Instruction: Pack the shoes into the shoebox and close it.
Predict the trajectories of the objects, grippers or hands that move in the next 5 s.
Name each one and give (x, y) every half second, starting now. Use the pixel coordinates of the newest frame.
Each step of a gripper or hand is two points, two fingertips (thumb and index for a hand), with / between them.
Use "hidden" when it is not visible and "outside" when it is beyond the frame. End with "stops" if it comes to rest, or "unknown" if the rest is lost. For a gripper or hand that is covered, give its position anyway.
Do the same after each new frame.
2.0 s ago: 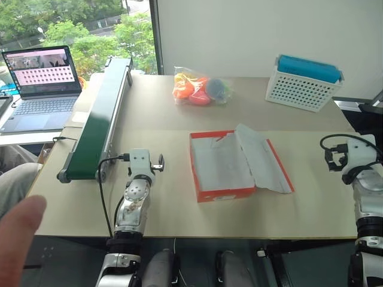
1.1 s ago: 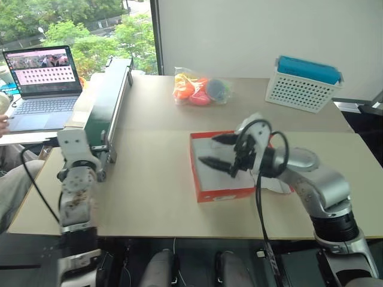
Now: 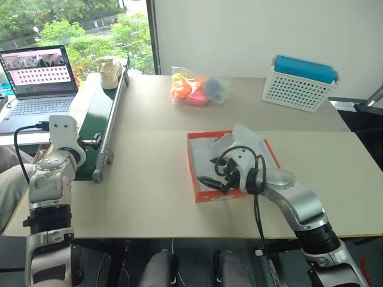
cream perforated shoe: (110, 72) (106, 87) (101, 105) (106, 108) (111, 110) (133, 103) (162, 107) (191, 112) stops
left gripper: (63, 144)/(90, 146) (68, 149)/(95, 151) (69, 151)/(96, 152) (85, 140)/(109, 141) (100, 130)/(122, 129) (128, 117)/(147, 116) (155, 121)/(174, 123) (182, 124)/(200, 129) (185, 124)/(203, 130) (184, 125)/(201, 131) (183, 126)/(200, 132)
right gripper: (196, 178)/(209, 160) (197, 179)/(211, 161) (197, 180)/(211, 163) (198, 174)/(213, 157) (199, 167)/(215, 152) (203, 147)/(221, 137) (206, 124)/(219, 122) (209, 102)/(218, 107) (207, 101)/(215, 107) (204, 102)/(212, 107) (202, 103)/(208, 107)

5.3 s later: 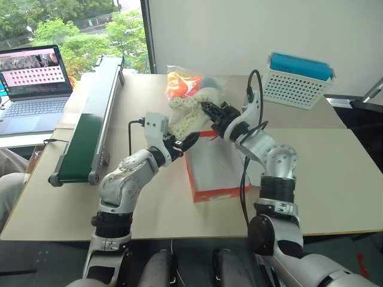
cream perforated shoe: (191, 114) (225, 115) (237, 142) (229, 162) (227, 164) stops
cream perforated shoe: hidden hidden hidden hidden hidden hidden (22, 59) (75, 60) (108, 69) (103, 84) (97, 102)
left gripper: (182, 127)/(199, 133) (179, 138)/(200, 150) (184, 155)/(201, 172) (188, 159)/(203, 180) (184, 150)/(200, 170) (115, 137)/(137, 144) (82, 143)/(108, 145) (77, 147)/(104, 149) (78, 147)/(104, 150) (77, 145)/(103, 148) (73, 139)/(98, 141)
right gripper: (201, 103)/(206, 108) (231, 102)/(236, 105) (237, 128)/(242, 131) (222, 151)/(227, 151) (217, 138)/(224, 139) (204, 133)/(216, 122) (197, 160)/(211, 142) (194, 175)/(208, 155) stops
human hand on the right: outside outside outside outside outside outside (19, 71)/(35, 70) (64, 61)/(76, 58) (44, 117)/(49, 118) outside outside

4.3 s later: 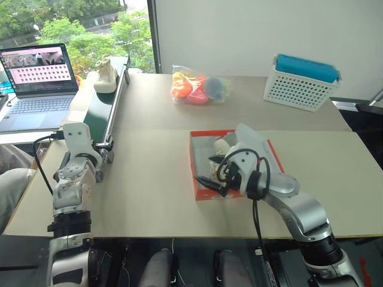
cream perforated shoe: (105, 77) (99, 94) (93, 112) (87, 130) (86, 143) (90, 144) (106, 141) (130, 136) (153, 134) (156, 135) (160, 135)
left gripper: (78, 148)/(105, 150) (75, 142)/(100, 144) (71, 136)/(96, 138) (69, 131)/(93, 133) (78, 133)/(95, 134) (86, 130)/(95, 131) (103, 120)/(112, 120) (128, 114)/(137, 113) (152, 111)/(160, 109) (156, 111)/(164, 110) (161, 112)/(169, 110)
right gripper: (194, 178)/(208, 158) (195, 176)/(209, 157) (195, 175)/(210, 157) (195, 173)/(210, 156) (196, 170)/(211, 153) (197, 161)/(213, 145) (198, 153)/(214, 140) (201, 137)/(214, 134) (192, 126)/(202, 130) (183, 124)/(193, 129) (174, 122)/(184, 128)

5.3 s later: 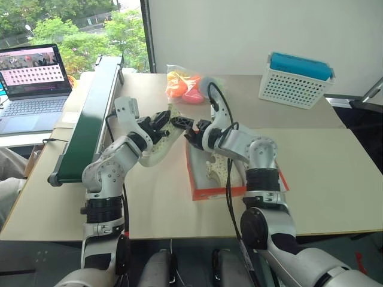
cream perforated shoe: (162, 136) (160, 133) (169, 132) (191, 132) (207, 138) (201, 159) (200, 164) (208, 165) (214, 165) (220, 166) (209, 167)
left gripper: (163, 112)/(171, 111) (161, 108)/(168, 107) (163, 116)/(170, 117) (168, 138)/(175, 146) (174, 158)/(181, 172) (180, 160)/(186, 173) (181, 159)/(187, 173) (181, 159)/(188, 172) (181, 158)/(188, 172) (181, 158)/(188, 171) (178, 155)/(185, 168)
right gripper: (171, 121)/(180, 127) (171, 115)/(178, 120) (180, 111)/(184, 116) (200, 109)/(204, 113) (212, 113)/(216, 116) (202, 137)/(206, 138) (197, 145)/(201, 147) (203, 149)/(206, 151) (202, 153)/(206, 154) (202, 157)/(205, 157) (197, 155)/(201, 156)

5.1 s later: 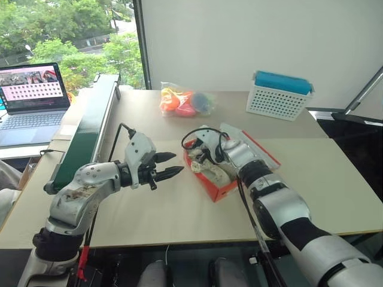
cream perforated shoe: (221, 164) (230, 160) (231, 160) (234, 160) (235, 158) (230, 155) (225, 155) (224, 155) (228, 153) (229, 152) (230, 152)
cream perforated shoe: (208, 167) (212, 163) (213, 158) (217, 158) (219, 161) (214, 158) (210, 160) (208, 160) (210, 158) (212, 157) (213, 157)
red shoebox with hinged lid: (228, 161) (233, 159) (233, 159) (236, 159) (237, 157) (233, 154) (231, 153) (231, 154) (235, 153) (237, 154) (238, 154)
right gripper: (197, 155)/(200, 156) (207, 146)/(211, 147) (211, 137)/(216, 139) (217, 137)/(221, 139) (218, 143)/(222, 144) (210, 144)/(214, 145) (205, 147)/(209, 146) (202, 146)/(209, 142) (213, 135)/(221, 132) (217, 135)/(225, 132) (204, 153)/(211, 148)

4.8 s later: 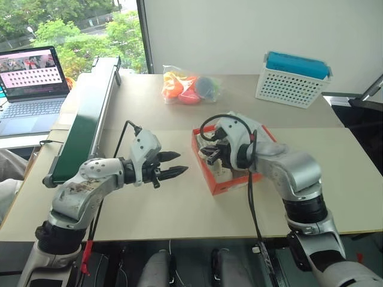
cream perforated shoe: (230, 152) (230, 152) (230, 152) (230, 152) (230, 152) (232, 152) (235, 153) (226, 150) (222, 146) hidden hidden
red shoebox with hinged lid: (238, 154) (238, 154) (238, 154) (238, 154) (238, 154) (240, 154) (242, 155) (236, 152) (233, 140) (228, 144) (222, 152)
left gripper: (181, 155)/(189, 167) (180, 155)/(188, 167) (178, 153)/(186, 166) (183, 152)/(191, 166) (194, 153)/(200, 168) (198, 152)/(204, 167) (199, 150)/(205, 165) (199, 148)/(205, 163) (198, 148)/(203, 162) (192, 146)/(198, 160) (186, 145)/(194, 159)
right gripper: (200, 150)/(209, 146) (208, 158)/(212, 150) (202, 160)/(203, 151) (221, 135)/(235, 127) (278, 183)/(288, 175) (297, 191)/(305, 184) (290, 180)/(299, 173) (276, 167)/(282, 163) (281, 113)/(287, 114) (245, 118)/(252, 117) (207, 140)/(213, 136)
human hand on the left: outside outside outside outside outside outside (80, 148)/(21, 179) (53, 181)/(6, 192) outside outside outside

